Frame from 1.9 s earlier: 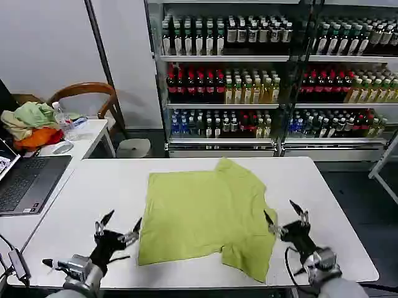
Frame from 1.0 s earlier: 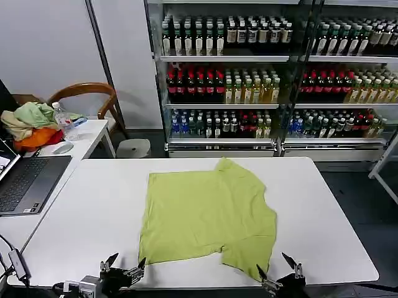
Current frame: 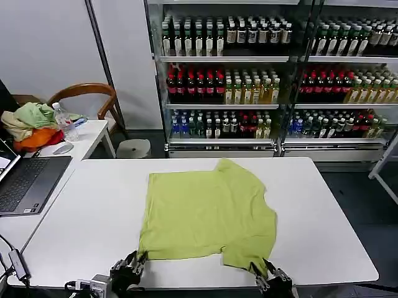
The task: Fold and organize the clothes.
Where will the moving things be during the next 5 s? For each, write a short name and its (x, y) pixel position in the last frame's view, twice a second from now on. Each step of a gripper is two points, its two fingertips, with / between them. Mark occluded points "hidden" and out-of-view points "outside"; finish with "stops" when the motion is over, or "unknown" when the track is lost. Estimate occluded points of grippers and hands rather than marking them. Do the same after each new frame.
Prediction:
green T-shirt: (208, 217) (207, 216) (205, 219) (205, 220) (206, 210) (205, 207) stops
robot's left gripper: (141, 255)/(142, 256) (140, 251)/(141, 251) (136, 253)/(137, 253) (130, 246)/(131, 246) (135, 228)/(136, 228) (139, 216)/(140, 216) (144, 211)/(145, 211) (133, 207)/(152, 211) (128, 211)/(148, 215) (133, 225)/(148, 228) (142, 230)/(143, 231)
robot's right gripper: (258, 263)/(258, 263) (258, 256)/(258, 256) (260, 257)/(260, 257) (263, 242)/(263, 242) (260, 220)/(260, 220) (254, 207)/(254, 207) (252, 206)/(252, 206) (241, 208)/(259, 201) (249, 212)/(268, 206) (252, 226)/(268, 222) (261, 228)/(261, 228)

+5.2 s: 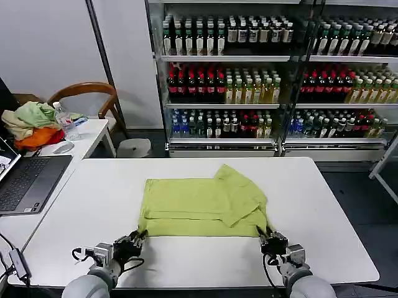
green T-shirt: (205, 206) (203, 215) (201, 225) (201, 230) (201, 231) (201, 231) (201, 231) (200, 231) stops
robot's left gripper: (142, 231)/(143, 231) (141, 235)/(142, 235) (131, 249)/(133, 250) (115, 247)/(138, 253) (121, 226)/(143, 232) (128, 206)/(147, 211) (131, 198)/(148, 202) (139, 196)/(140, 196) (140, 196)/(141, 196) (141, 196)/(142, 197) (137, 197)/(138, 198)
robot's right gripper: (260, 229)/(260, 229) (262, 240)/(262, 240) (260, 254)/(260, 254) (252, 254)/(274, 246) (251, 219)/(273, 213) (235, 192)/(253, 187) (225, 184)/(242, 180) (222, 186)/(235, 183) (224, 186)/(224, 186) (224, 187)/(224, 187) (232, 190)/(232, 190)

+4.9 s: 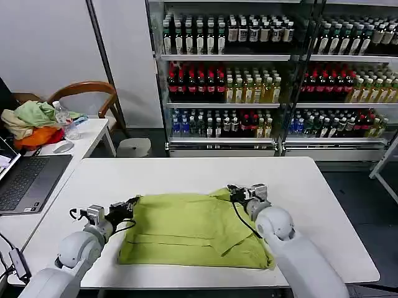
green T-shirt: (197, 230) (196, 235) (195, 239) (195, 241) (195, 241) (195, 241) (195, 241) (197, 241) (187, 240) (141, 236) (142, 235)
robot's left gripper: (137, 196)/(139, 197) (137, 205)/(138, 206) (135, 210)/(136, 210) (125, 218)/(144, 224) (121, 218)/(141, 223) (121, 223)/(142, 225) (133, 228)/(135, 228) (136, 231)/(137, 231) (129, 227)/(130, 227) (79, 216)/(80, 216) (95, 204)/(96, 204)
robot's right gripper: (230, 187)/(230, 187) (237, 201)/(237, 201) (243, 213)/(243, 213) (242, 221)/(242, 221) (236, 230)/(256, 223) (243, 229)/(265, 222) (244, 229)/(266, 222) (245, 229)/(268, 222) (247, 228)/(269, 221) (248, 225)/(270, 218) (253, 225)/(275, 218)

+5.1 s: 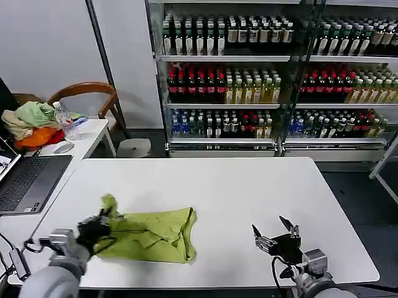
green T-shirt: (146, 235) (158, 235) (157, 236) (157, 236) (157, 236) (158, 236) (157, 235) (108, 224) (98, 223) (132, 229) (161, 229)
robot's left gripper: (108, 206)/(109, 206) (153, 210)/(154, 210) (162, 209)/(183, 213) (143, 204)/(165, 207) (119, 220)/(140, 220) (128, 227)/(130, 227) (133, 226)/(134, 226) (99, 206)/(100, 206) (74, 191)/(75, 191) (161, 219)/(162, 220) (179, 203)/(200, 204)
robot's right gripper: (255, 225)/(277, 218) (260, 227)/(283, 220) (260, 227)/(284, 220) (257, 226)/(280, 219) (258, 226)/(281, 219) (257, 226)/(280, 219) (256, 226)/(279, 219) (254, 224)/(276, 216) (253, 224)/(276, 217) (259, 224)/(282, 216) (260, 217)/(283, 210)

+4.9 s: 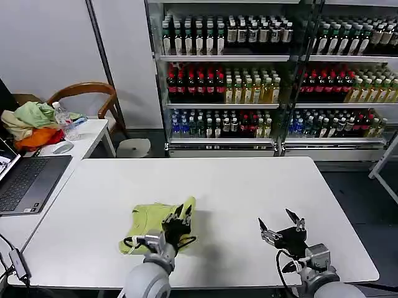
green T-shirt: (159, 228) (167, 230) (167, 230) (167, 230) (168, 229) (176, 225) (198, 214) (210, 211) (214, 210) stops
robot's left gripper: (175, 207)/(197, 209) (173, 185)/(194, 186) (107, 177)/(130, 181) (87, 178)/(111, 181) (80, 181)/(105, 184) (80, 182)/(105, 184) (81, 182)/(105, 185) (84, 184)/(108, 186) (85, 183)/(109, 185) (93, 178)/(117, 182) (100, 174)/(124, 178)
robot's right gripper: (261, 219)/(283, 212) (259, 205)/(281, 198) (212, 220)/(232, 213) (198, 235)/(198, 235) (192, 237)/(192, 237) (202, 227)/(202, 227) (225, 211)/(225, 211) (236, 213)/(236, 213) (230, 214)/(249, 212) (252, 190)/(273, 185) (276, 171)/(298, 167)

